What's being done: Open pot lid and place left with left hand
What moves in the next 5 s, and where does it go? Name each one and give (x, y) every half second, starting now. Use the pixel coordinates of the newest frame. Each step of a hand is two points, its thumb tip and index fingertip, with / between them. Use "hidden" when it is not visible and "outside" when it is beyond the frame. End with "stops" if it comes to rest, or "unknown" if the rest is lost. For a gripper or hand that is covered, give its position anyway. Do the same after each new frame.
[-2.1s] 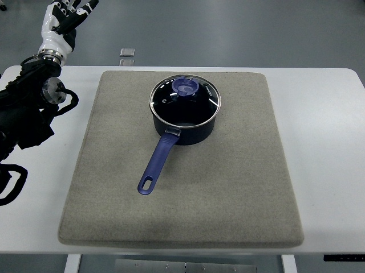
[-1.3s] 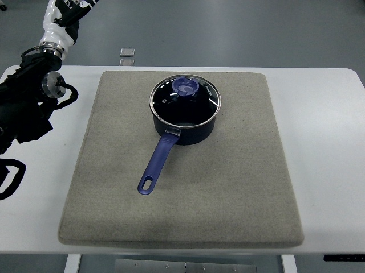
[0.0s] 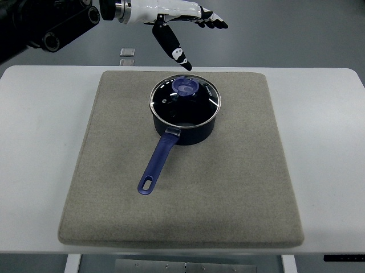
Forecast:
glass lid with blue knob: (185, 100) (185, 100) (185, 100) (186, 100) (184, 100) (184, 100) (184, 100) (184, 100) (183, 100) (182, 99) (177, 91)
white and black robot hand: (190, 69)/(227, 27) (165, 82)/(209, 62) (161, 94)/(207, 80) (156, 93)/(200, 82) (160, 94)/(204, 84) (164, 98)/(207, 86) (165, 99)/(207, 86) (165, 99)/(205, 85) (167, 97)/(200, 85) (169, 95)/(198, 86) (166, 87)/(192, 78)

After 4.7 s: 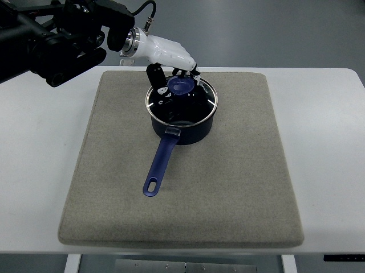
glass lid with blue knob: (181, 99) (174, 85) (166, 72) (124, 65) (116, 91) (111, 114) (113, 118) (112, 121) (111, 123) (113, 126) (115, 128)
white and black robot hand: (169, 95)/(198, 86) (164, 82)/(189, 73) (159, 70)/(180, 61) (120, 64)/(139, 53) (111, 91)/(130, 81) (104, 115)/(124, 106) (106, 119)/(126, 109) (106, 122)/(124, 111) (105, 125)/(123, 114) (101, 124)/(126, 104) (94, 113)/(131, 77)

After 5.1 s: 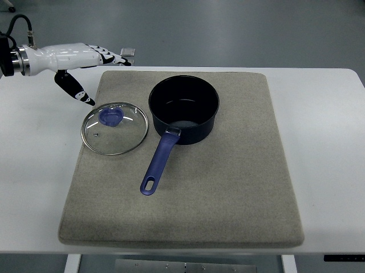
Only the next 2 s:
white and black robot hand: (94, 104)/(130, 65) (116, 30)/(95, 2) (115, 13)/(88, 0) (124, 30)/(104, 1) (120, 30)/(102, 3)

